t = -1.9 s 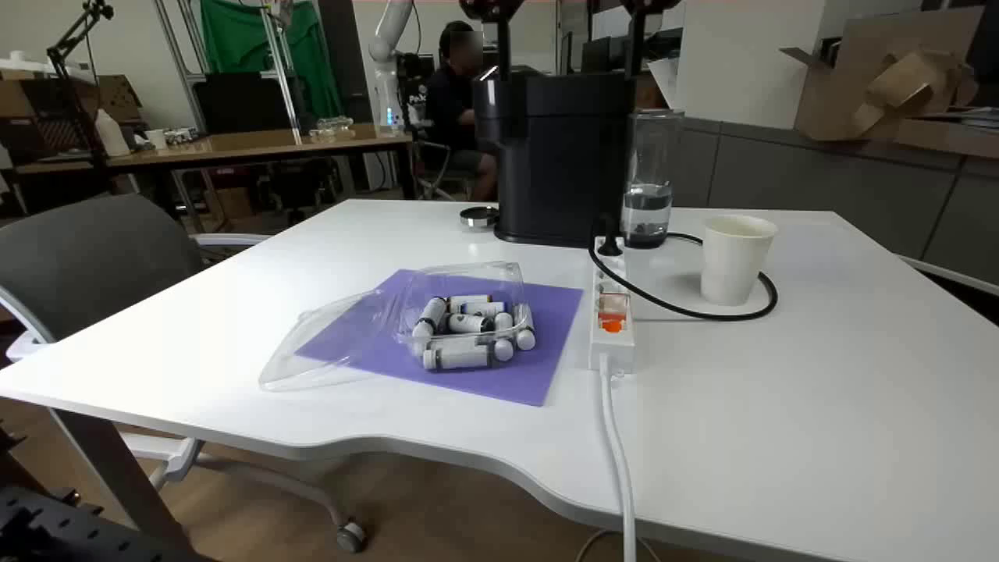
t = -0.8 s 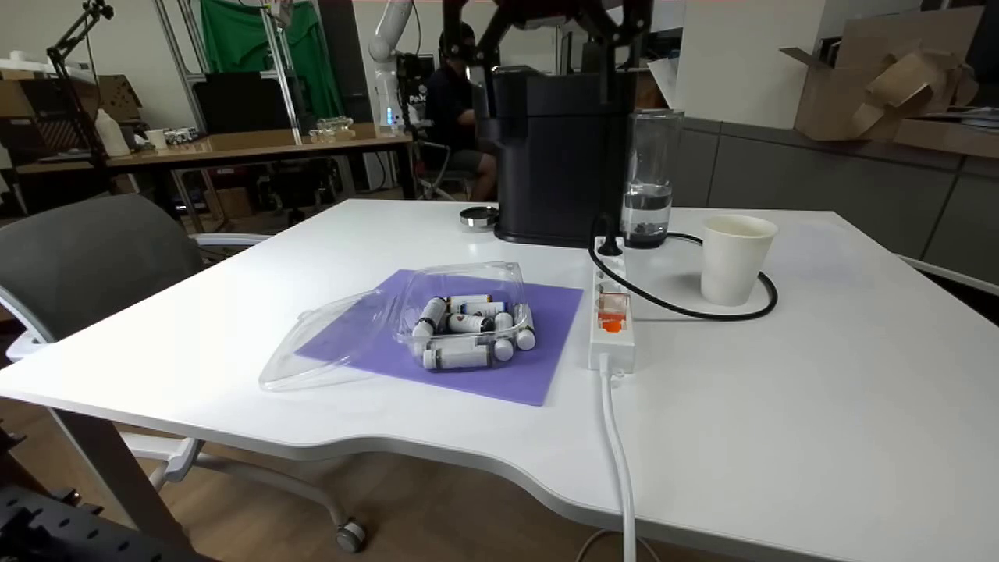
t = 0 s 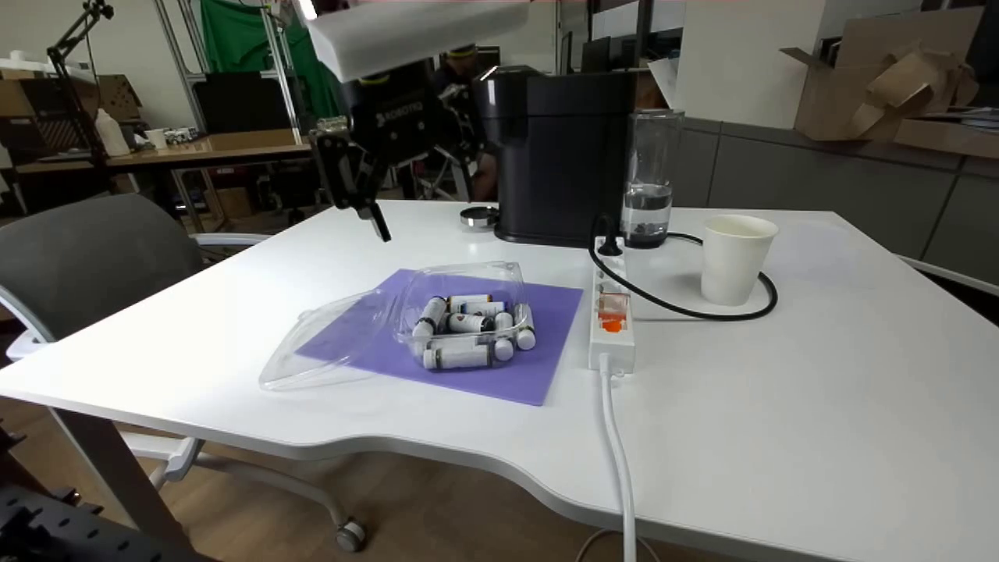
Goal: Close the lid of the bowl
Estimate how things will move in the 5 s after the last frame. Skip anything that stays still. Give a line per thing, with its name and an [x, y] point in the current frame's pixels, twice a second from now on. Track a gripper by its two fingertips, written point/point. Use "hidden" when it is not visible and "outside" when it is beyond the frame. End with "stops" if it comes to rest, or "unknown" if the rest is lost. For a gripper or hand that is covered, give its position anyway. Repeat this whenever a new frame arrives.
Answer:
gripper: [465, 198]/[390, 235] [451, 204]/[379, 239] [405, 287]/[334, 325] [379, 312]/[337, 359] [368, 301]/[338, 350] [369, 288]/[347, 337] [366, 314]/[342, 365] [363, 311]/[340, 362] [375, 304]/[357, 352] [366, 333]/[351, 381] [349, 329]/[336, 378]

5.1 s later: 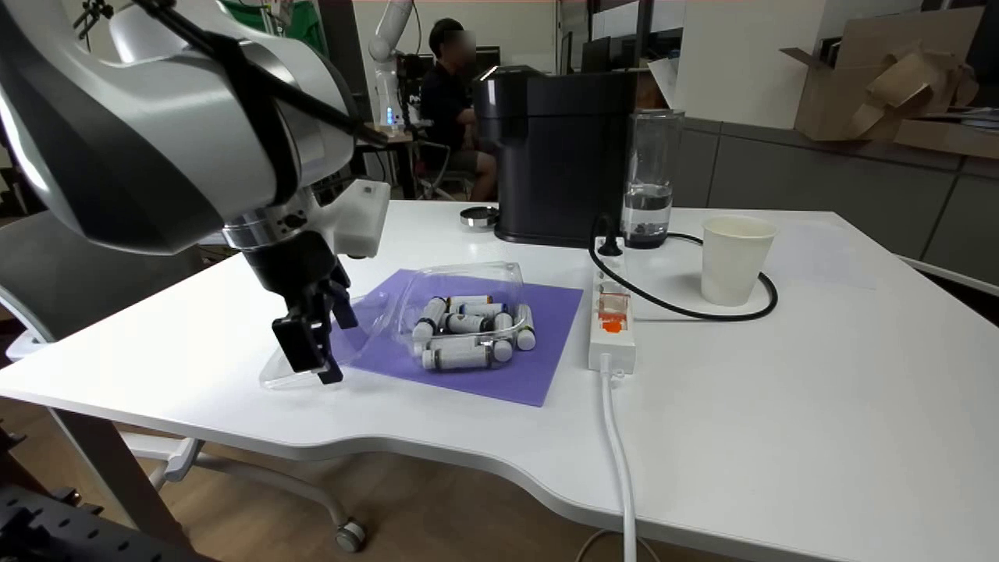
clear plastic hinged lid: [326, 340] [326, 340] [326, 339] [326, 339] [333, 311] [351, 281] [353, 287] [354, 303] stops
gripper: [347, 327]/[334, 376] [337, 320]/[319, 372] [349, 325]/[330, 378] [351, 326]/[335, 378] [346, 286]/[333, 335] [354, 255]/[338, 304] [357, 250]/[332, 300] [350, 263]/[314, 314] [357, 293]/[318, 345] [354, 252]/[331, 301] [356, 280]/[331, 330]

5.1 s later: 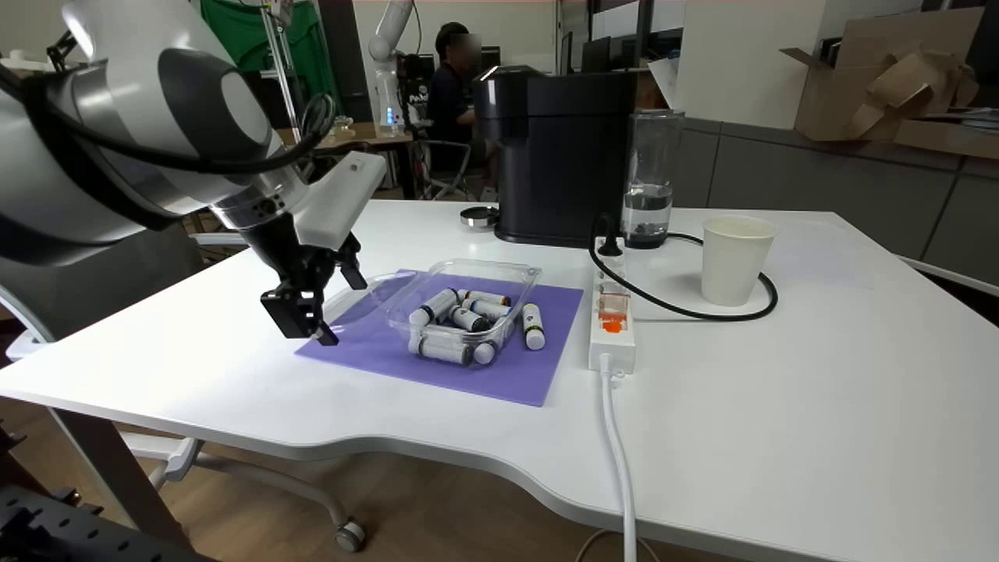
clear plastic hinged lid: [354, 304] [359, 300] [368, 292] [376, 287] [389, 270] [397, 239] [407, 225] [413, 216] [423, 208] [446, 234] [461, 252]
small white bottle: [532, 326] [534, 326] [536, 326] [538, 326] [543, 326] [546, 326] stops
gripper: [357, 288]/[332, 339] [359, 284]/[337, 333] [359, 276]/[342, 323] [366, 274]/[351, 321] [359, 242]/[347, 288] [366, 207]/[351, 255] [381, 186]/[362, 236] [394, 176]/[369, 230] [423, 169]/[389, 226] [476, 187]/[426, 240] [520, 195]/[457, 238]

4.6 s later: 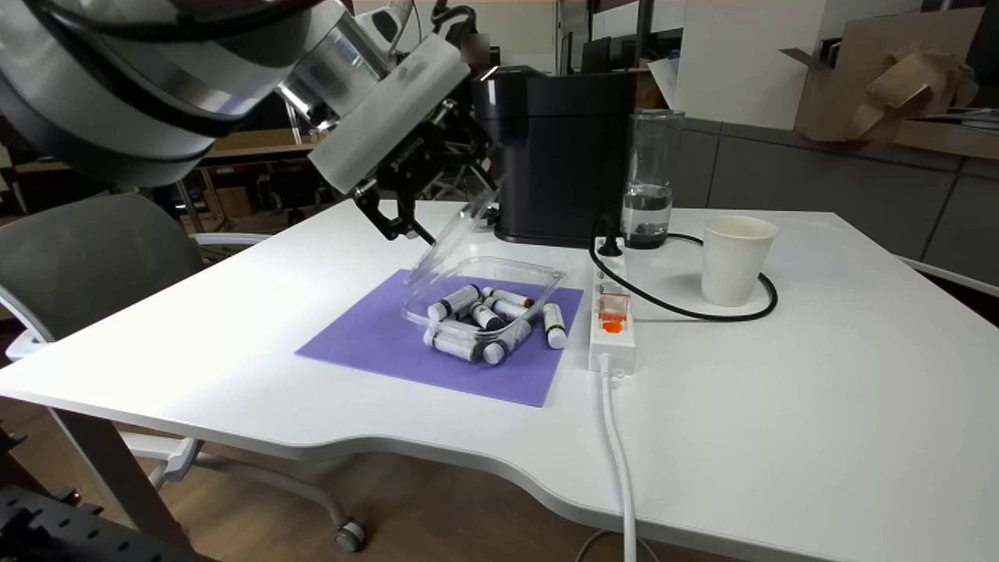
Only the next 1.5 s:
clear plastic hinged lid: [451, 239] [463, 256] [476, 273] [484, 284]
gripper: [488, 188]/[435, 239] [520, 199]/[455, 239] [459, 197]/[381, 221] [478, 197]/[396, 216]

